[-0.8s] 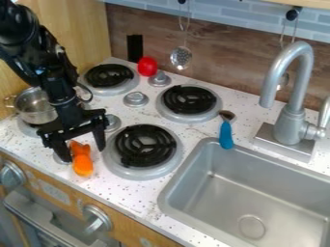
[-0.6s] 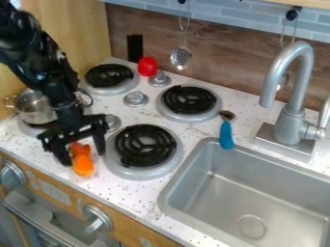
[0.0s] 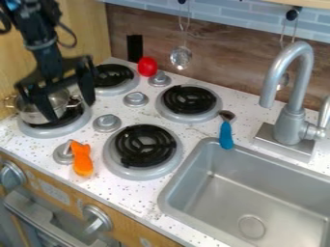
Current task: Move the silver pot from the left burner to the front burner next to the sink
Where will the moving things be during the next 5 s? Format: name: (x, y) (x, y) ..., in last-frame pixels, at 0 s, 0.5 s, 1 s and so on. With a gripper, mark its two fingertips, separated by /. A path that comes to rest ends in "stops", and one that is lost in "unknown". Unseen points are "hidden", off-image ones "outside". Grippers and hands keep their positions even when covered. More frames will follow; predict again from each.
silver pot: (43, 105) (43, 105) (43, 105) (43, 105) (42, 106) (41, 105) (54, 100) (82, 114) (114, 133) (126, 137) (134, 136)
black robot gripper: (54, 120)/(91, 104) (48, 108)/(77, 87) (30, 112)/(51, 90) (20, 121)/(38, 100) (20, 128)/(33, 112) (25, 124)/(29, 114) (34, 118)/(39, 110) (56, 133)/(63, 124) (87, 151)/(93, 142) (100, 155)/(107, 147) (107, 158)/(118, 148)

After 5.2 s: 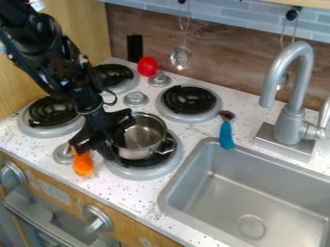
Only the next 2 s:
black robot gripper: (110, 160)/(122, 148) (105, 157)/(132, 141) (97, 117)/(131, 98) (96, 103)/(132, 85) (96, 101)/(133, 82)

